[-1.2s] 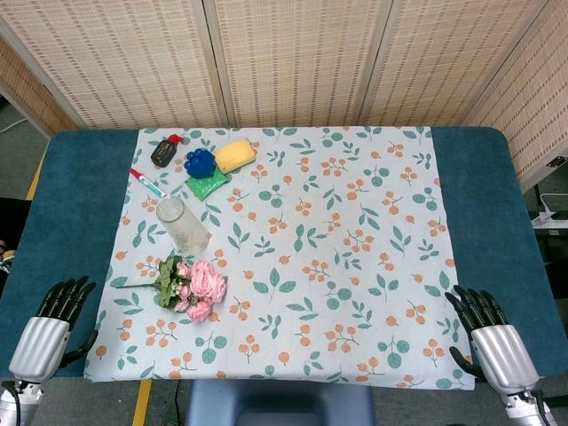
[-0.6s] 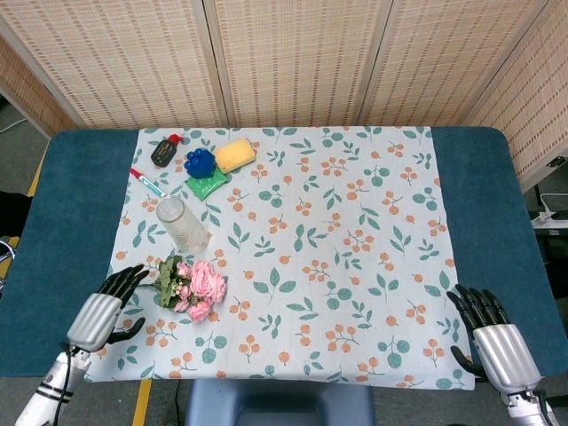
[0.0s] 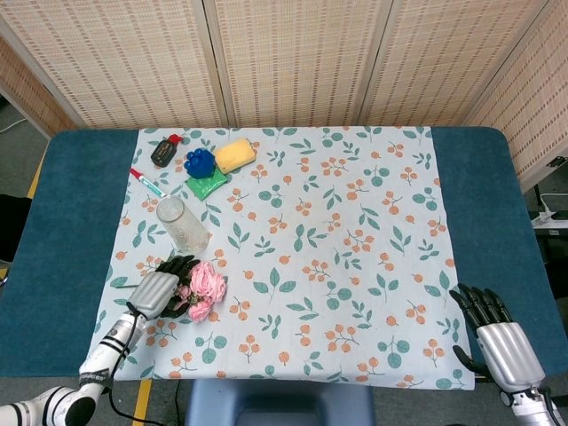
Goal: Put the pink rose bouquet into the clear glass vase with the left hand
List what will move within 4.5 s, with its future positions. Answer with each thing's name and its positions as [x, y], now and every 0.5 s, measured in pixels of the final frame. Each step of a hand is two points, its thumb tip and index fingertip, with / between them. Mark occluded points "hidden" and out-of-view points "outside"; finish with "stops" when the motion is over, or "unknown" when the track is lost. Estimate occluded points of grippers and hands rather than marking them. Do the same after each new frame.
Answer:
pink rose bouquet: [186, 287] [187, 292] [189, 288] [148, 231] [132, 155] [150, 136] [167, 155] [182, 188] [183, 193] [173, 196]
left robot hand: [188, 304]/[199, 261] [193, 309]/[210, 267] [185, 296]/[197, 263] [152, 252]/[154, 224] [138, 186]/[134, 162] [152, 165]/[146, 138] [168, 179]/[160, 141] [186, 205]/[172, 148] [186, 211]/[162, 162] [158, 227]/[130, 175]
right robot hand: [454, 346]/[450, 291] [453, 348]/[448, 293] [452, 349]/[447, 294] [450, 352]/[444, 296] [452, 350]/[445, 295] [454, 348]/[448, 292] [454, 348]/[448, 293] [451, 351]/[445, 296] [450, 354]/[444, 298] [448, 356]/[441, 300]

